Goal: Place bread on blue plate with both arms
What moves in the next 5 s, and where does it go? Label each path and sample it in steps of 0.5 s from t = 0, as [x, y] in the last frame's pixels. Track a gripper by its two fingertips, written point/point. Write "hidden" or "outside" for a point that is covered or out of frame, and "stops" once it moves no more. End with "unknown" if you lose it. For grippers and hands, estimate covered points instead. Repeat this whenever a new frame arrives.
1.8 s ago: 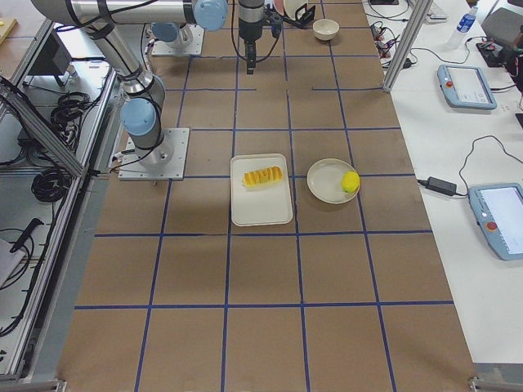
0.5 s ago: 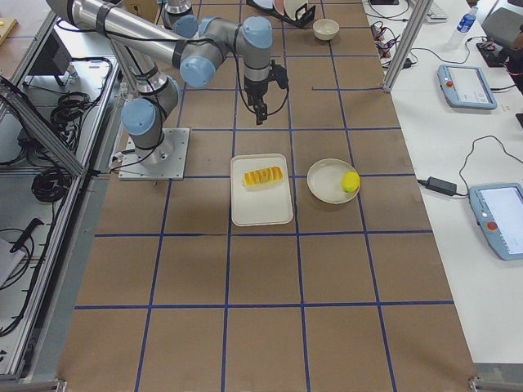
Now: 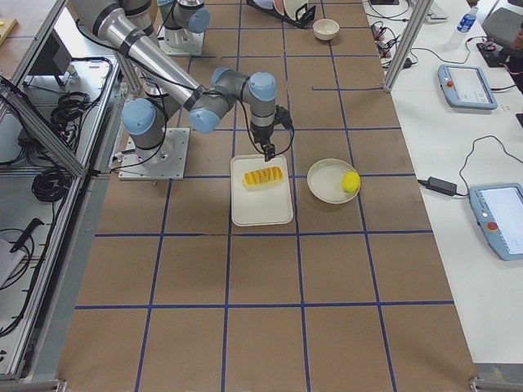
yellow ridged bread loaf: [262, 176] [262, 176] [262, 177] [262, 177] [263, 156] [264, 125] [258, 98] [251, 70] [244, 61] [240, 63] [240, 64]
left gripper: [267, 161]/[270, 156] [272, 177]/[275, 172] [272, 179]/[274, 173] [270, 178]/[272, 172] [271, 157]/[272, 151] [272, 127]/[273, 121] [265, 99]/[266, 94] [259, 72]/[259, 67] [251, 63]/[253, 58] [248, 65]/[249, 60] [248, 65]/[249, 60]

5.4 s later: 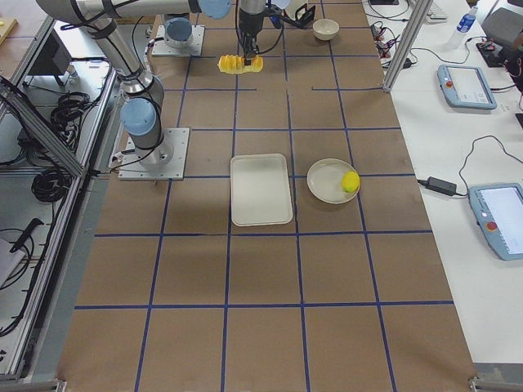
yellow ridged bread loaf: [240, 65] [241, 65] [242, 65] [243, 65] [251, 63] [260, 62] [271, 68] [283, 75] [290, 80] stops
blue plate: [278, 1] [282, 25] [285, 50] [289, 75] [289, 79] [289, 82] stops
left gripper: [248, 65]/[249, 60] [248, 65]/[250, 60] [249, 65]/[250, 60] [249, 65]/[251, 60] [258, 64]/[259, 59] [266, 63]/[267, 58] [277, 68]/[278, 64] [289, 75]/[289, 71] [295, 81]/[296, 77] [298, 85]/[299, 81] [300, 90]/[302, 84]

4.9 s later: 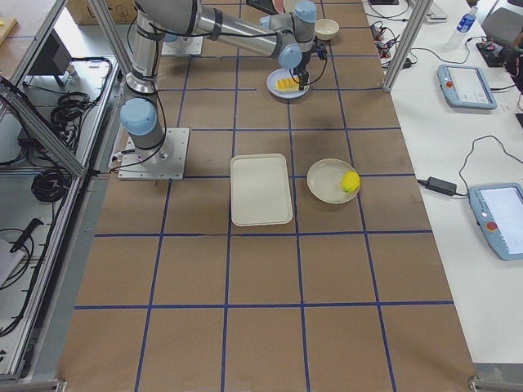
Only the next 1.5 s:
left gripper: [302, 90]/[304, 84] [285, 90]/[287, 85] [268, 90]/[272, 84] [263, 79]/[267, 74]

